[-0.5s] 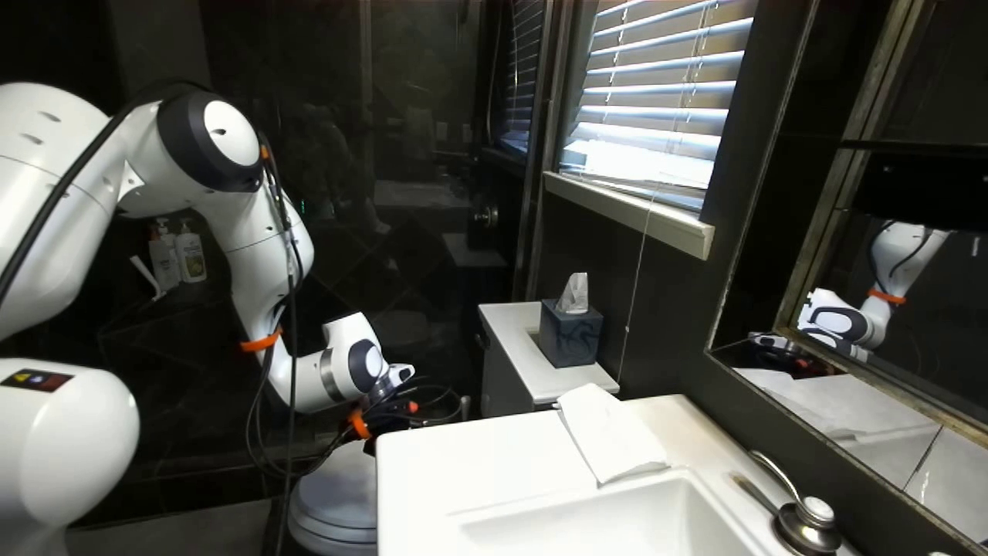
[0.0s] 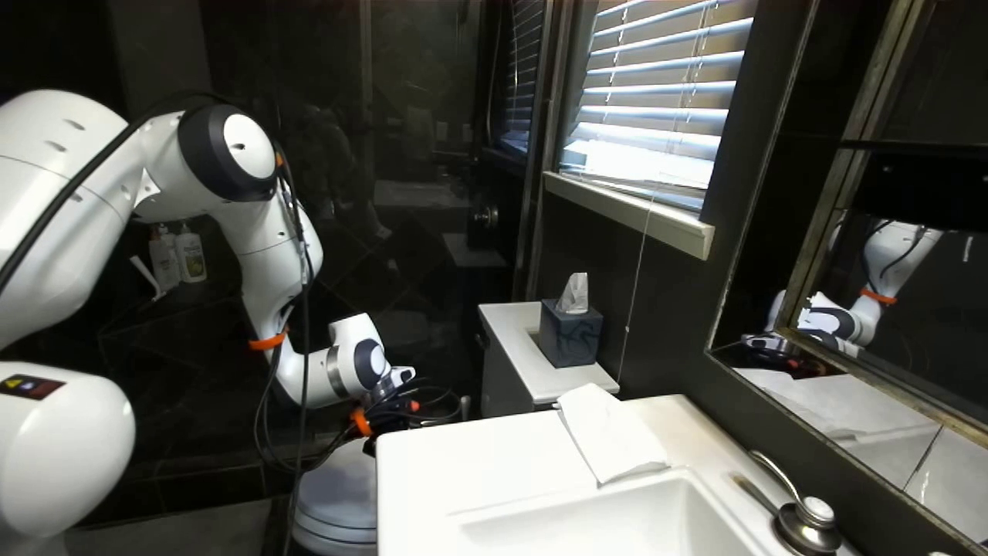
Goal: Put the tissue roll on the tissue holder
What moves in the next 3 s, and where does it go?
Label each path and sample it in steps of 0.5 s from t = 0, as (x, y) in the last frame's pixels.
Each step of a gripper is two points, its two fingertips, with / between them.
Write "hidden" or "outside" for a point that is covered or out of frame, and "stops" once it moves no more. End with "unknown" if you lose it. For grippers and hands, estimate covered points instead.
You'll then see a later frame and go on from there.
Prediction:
gripper: (409, 468)/(409, 469) (406, 472)/(406, 472) (404, 482)/(403, 482) (401, 484)/(400, 484) (398, 476)/(398, 476) (415, 441)/(412, 442) (437, 414)/(413, 420)

